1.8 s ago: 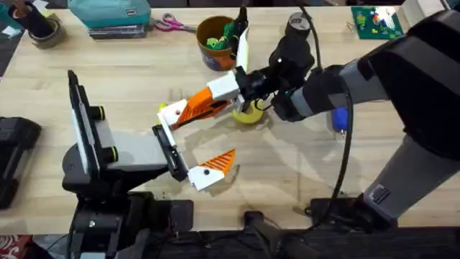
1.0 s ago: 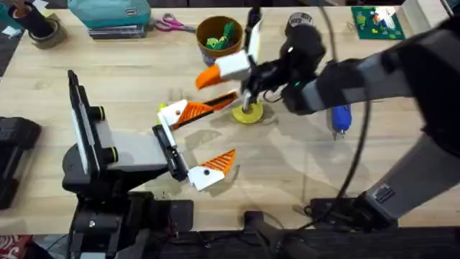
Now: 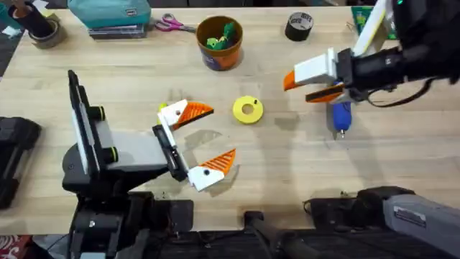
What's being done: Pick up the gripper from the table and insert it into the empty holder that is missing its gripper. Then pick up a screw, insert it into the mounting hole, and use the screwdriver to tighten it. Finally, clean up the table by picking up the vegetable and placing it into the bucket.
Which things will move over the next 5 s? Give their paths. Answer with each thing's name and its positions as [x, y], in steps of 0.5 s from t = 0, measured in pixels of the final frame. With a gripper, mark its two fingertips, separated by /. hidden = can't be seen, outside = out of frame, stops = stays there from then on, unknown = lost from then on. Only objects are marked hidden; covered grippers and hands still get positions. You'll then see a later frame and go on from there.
robot's right gripper: [284, 87]/[305, 98] [287, 93]/[321, 86] [276, 108]/[310, 92] [270, 109]/[303, 95] [255, 107]/[283, 95] [252, 104]/[274, 95] [250, 104]/[267, 96] [251, 103]/[263, 97] [253, 102]/[260, 99] [253, 103]/[257, 100] [254, 102]/[255, 101]

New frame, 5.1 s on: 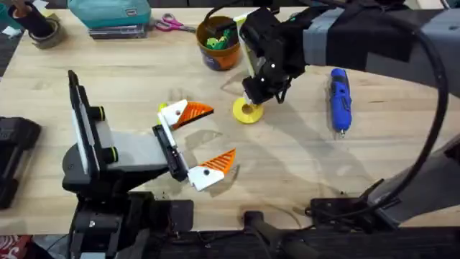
small black screw: hidden hidden hidden [261, 60] [271, 40] hidden hidden hidden hidden hidden hidden
robot's right gripper: [254, 101]/[254, 101] [254, 101]/[254, 101] [255, 84]/[255, 84] [262, 51]/[262, 51] [273, 34]/[273, 34] [205, 66]/[205, 66] [176, 92]/[176, 92] [182, 95]/[182, 95] [177, 103]/[177, 103] [175, 108]/[175, 108] [175, 110]/[175, 110]

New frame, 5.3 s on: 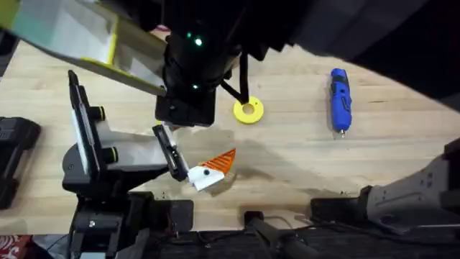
robot's right gripper: [175, 111]/[175, 111] [175, 110]/[175, 110] [176, 108]/[176, 108] [176, 111]/[176, 111] [176, 111]/[176, 111] [176, 111]/[176, 111] [177, 114]/[177, 114] [176, 125]/[178, 103] [178, 133]/[183, 87] [176, 125]/[182, 75] [204, 76]/[221, 24]

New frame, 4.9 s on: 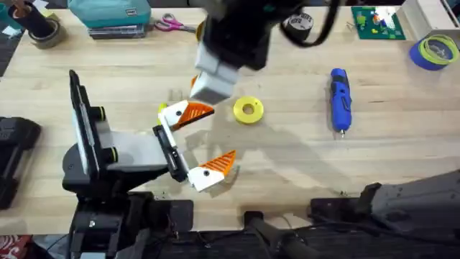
orange gripper finger: [194, 114] [194, 114] [194, 114] [194, 114] [194, 114] [195, 117] [205, 132] stops
small black screw: [179, 113] [179, 113] [179, 113] [179, 113] [179, 113] [180, 117] [188, 133] stops
robot's left gripper: [215, 113]/[235, 150] [215, 113]/[235, 150] [215, 113]/[235, 150] [215, 113]/[235, 150] [215, 113]/[235, 150] [217, 116]/[233, 146] [225, 131]/[225, 131] stops
robot's right gripper: [198, 84]/[212, 30] [233, 71]/[247, 26] [260, 118]/[259, 77] [273, 118]/[266, 74] [273, 116]/[268, 73] [273, 116]/[269, 74] [267, 90]/[276, 59] [310, 59]/[347, 51] [347, 54]/[397, 48] [355, 60]/[400, 64] [333, 75]/[369, 75]

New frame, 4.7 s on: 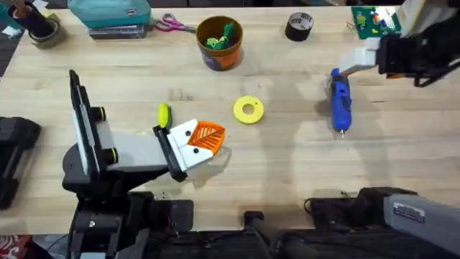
blue electric screwdriver: [341, 101] [341, 101] [341, 101] [341, 101] [342, 101] [343, 101] [346, 71] [324, 9] [240, 2] [180, 2] [167, 12]
robot's right gripper: [345, 73]/[385, 75] [328, 75]/[363, 75] [326, 87]/[358, 88] [324, 89]/[354, 92] [327, 93]/[350, 95] [339, 94]/[339, 94] [348, 61]/[348, 61] outside outside outside outside

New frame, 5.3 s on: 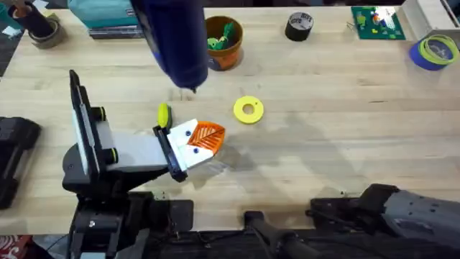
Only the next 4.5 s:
blue electric screwdriver: [172, 23] [162, 32] [160, 45] [152, 45] [154, 50] [153, 53] [151, 55] [148, 62] stops
robot's right gripper: outside outside [110, 18]/[110, 18] [115, 35]/[115, 35] [128, 52]/[128, 52] [130, 54]/[130, 54] [130, 59]/[130, 59] [128, 66]/[128, 66] [129, 69]/[129, 69] [130, 72]/[130, 72]

